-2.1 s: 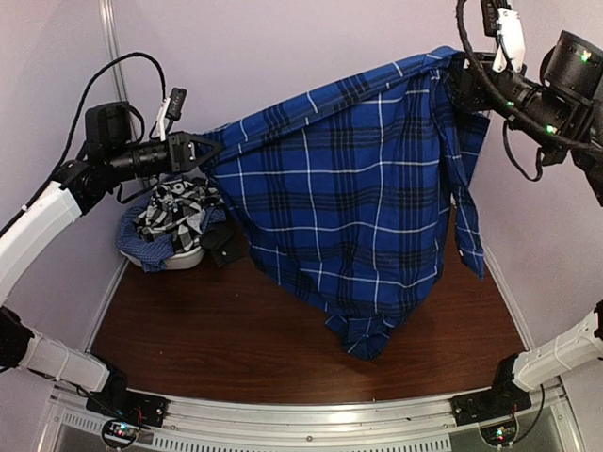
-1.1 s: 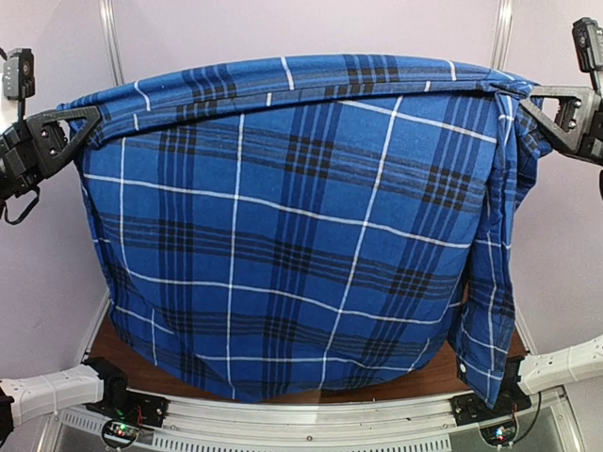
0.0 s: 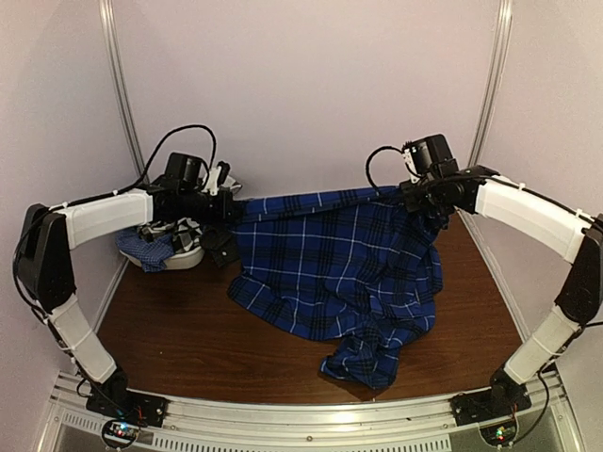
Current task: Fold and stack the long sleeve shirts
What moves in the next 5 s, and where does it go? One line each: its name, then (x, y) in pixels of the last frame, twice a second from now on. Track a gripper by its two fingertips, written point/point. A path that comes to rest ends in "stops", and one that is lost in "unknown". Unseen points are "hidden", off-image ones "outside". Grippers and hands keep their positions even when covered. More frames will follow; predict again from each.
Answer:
blue plaid long sleeve shirt: (341, 271) (328, 231) (312, 270) (333, 300) (337, 297) (339, 290) (341, 283) stops
left gripper: (244, 209)/(244, 213) (189, 155)/(189, 159) (166, 169)/(166, 174) (244, 226)/(244, 230) (253, 229)/(251, 237) (255, 215)/(251, 229) (258, 201)/(251, 221) (268, 209)/(266, 222) (277, 253)/(271, 260) (275, 262)/(270, 271) (271, 262)/(266, 271)
right gripper: (399, 195)/(399, 200) (468, 154)/(467, 160) (477, 164)/(476, 171) (391, 218)/(393, 221) (382, 230)/(385, 234) (384, 222)/(387, 228) (386, 215)/(390, 222) (402, 215)/(405, 225) (408, 269)/(411, 278) (408, 295)/(411, 299) (410, 230)/(411, 235)

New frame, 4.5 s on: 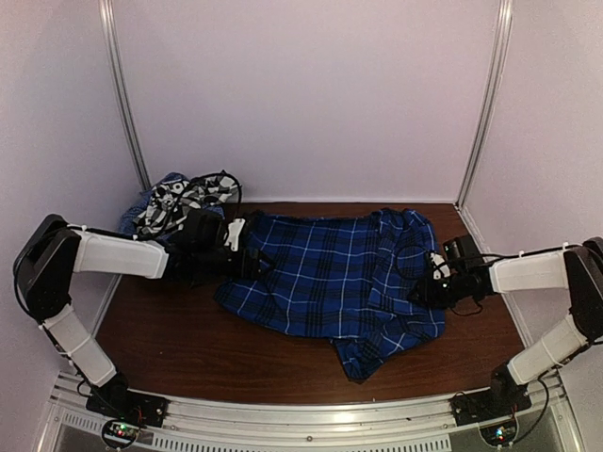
left gripper: (275, 263)/(269, 271) (271, 262)/(265, 271) (269, 261)/(263, 271) (267, 266)/(261, 275) (263, 286)/(256, 295) (255, 307)/(248, 315) (245, 309)/(242, 315) (241, 326)/(238, 331) (239, 330)/(235, 337) (240, 321)/(235, 332) (245, 311)/(239, 323)
right gripper: (408, 297)/(411, 300) (410, 226)/(411, 230) (404, 200)/(406, 205) (401, 219)/(405, 226) (407, 254)/(412, 265) (413, 308)/(417, 319) (425, 317)/(427, 323) (433, 294)/(434, 299) (428, 276)/(430, 284) (415, 266)/(417, 278) (411, 288)/(415, 301)

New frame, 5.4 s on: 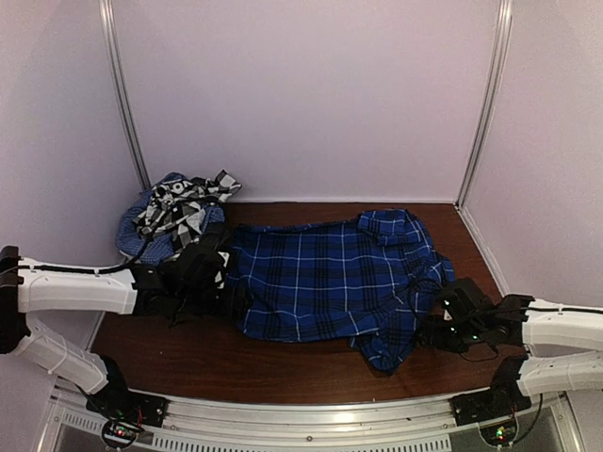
left gripper: (252, 299)/(245, 313) (252, 298)/(245, 311) (251, 298)/(244, 312) (252, 287)/(246, 302) (251, 282)/(244, 297) (249, 280)/(242, 295) (256, 283)/(250, 299) (259, 312)/(249, 327) (259, 310)/(249, 325) (258, 304)/(247, 321) (260, 301)/(249, 318)
right gripper: (416, 331)/(420, 344) (402, 332)/(407, 345) (387, 343)/(390, 348) (405, 345)/(408, 349) (397, 357)/(400, 363) (430, 292)/(431, 298) (454, 234)/(455, 241) (409, 259)/(414, 264) (389, 273)/(400, 281) (396, 277)/(406, 283) (413, 251)/(418, 257)

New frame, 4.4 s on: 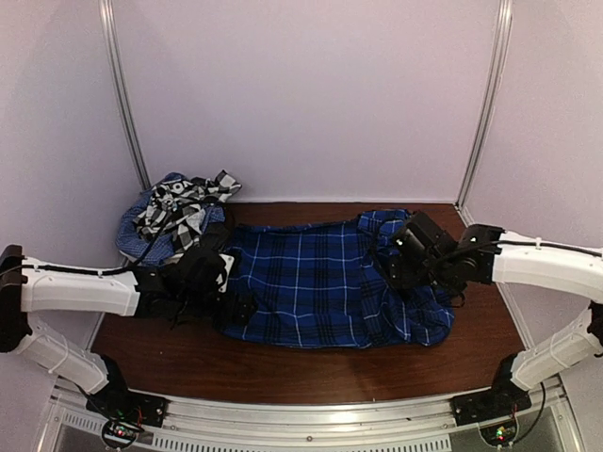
blue plaid long sleeve shirt: (337, 283) (338, 283) (339, 282) (339, 282) (341, 277) (342, 273) (343, 275) (343, 275) (343, 274) (344, 274) (346, 270)
left gripper: (257, 305)/(246, 322) (260, 302)/(248, 319) (262, 298)/(251, 316) (264, 296)/(253, 315) (264, 296)/(253, 315) (263, 301)/(249, 321) (261, 324)/(240, 337) (258, 343)/(232, 350) (250, 344)/(227, 346) (239, 341)/(228, 342) (231, 336)/(225, 335)
right gripper: (392, 283)/(402, 290) (408, 258)/(415, 264) (424, 233)/(428, 238) (453, 206)/(454, 211) (472, 184)/(472, 189) (466, 168)/(467, 173) (468, 181)/(469, 185) (471, 190)/(473, 193) (473, 182)/(475, 186) (476, 181)/(477, 185) (484, 164)/(485, 169)

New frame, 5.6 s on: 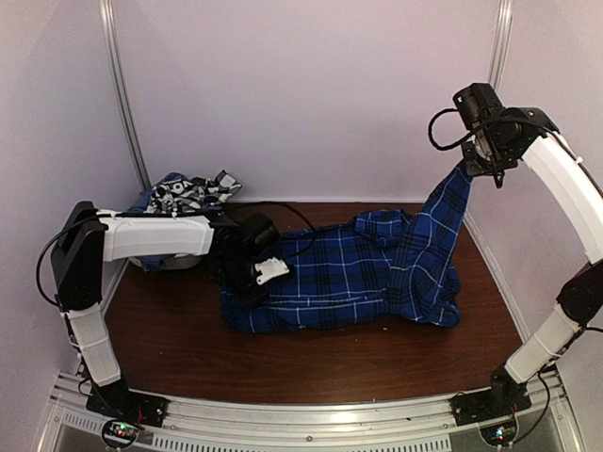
left gripper: (246, 303)/(241, 302) (251, 288)/(246, 287) (245, 284)/(240, 283) (239, 278)/(234, 277) (248, 262)/(235, 266) (271, 256)/(257, 269) (278, 268)/(265, 280) (279, 274)/(265, 286) (274, 276)/(261, 288) (270, 278)/(256, 290) (281, 286)/(268, 299)
right gripper: (464, 164)/(467, 168) (459, 164)/(463, 168) (444, 164)/(449, 167) (438, 163)/(443, 166) (432, 163)/(436, 166) (421, 157)/(426, 160) (406, 168)/(410, 170) (387, 200)/(394, 201) (366, 248)/(377, 248) (345, 296)/(360, 295) (347, 308)/(361, 311)

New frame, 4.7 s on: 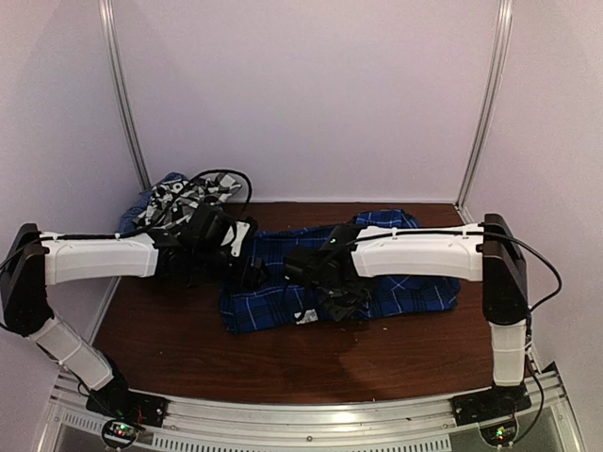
left gripper: (268, 279)/(254, 291) (293, 292)/(279, 306) (315, 302)/(302, 316) (334, 307)/(322, 320) (335, 315)/(329, 322) (336, 313)/(333, 318) (325, 301)/(321, 306) (299, 293)/(296, 296) (275, 301)/(272, 304) (275, 312)/(269, 318) (274, 311)/(266, 320)
right gripper: (335, 318)/(352, 316) (357, 299)/(368, 306) (371, 288)/(378, 300) (374, 291)/(382, 303) (374, 294)/(383, 306) (381, 293)/(389, 305) (394, 283)/(401, 296) (404, 276)/(411, 289) (403, 279)/(410, 292) (402, 284)/(409, 297) (399, 285)/(406, 298)

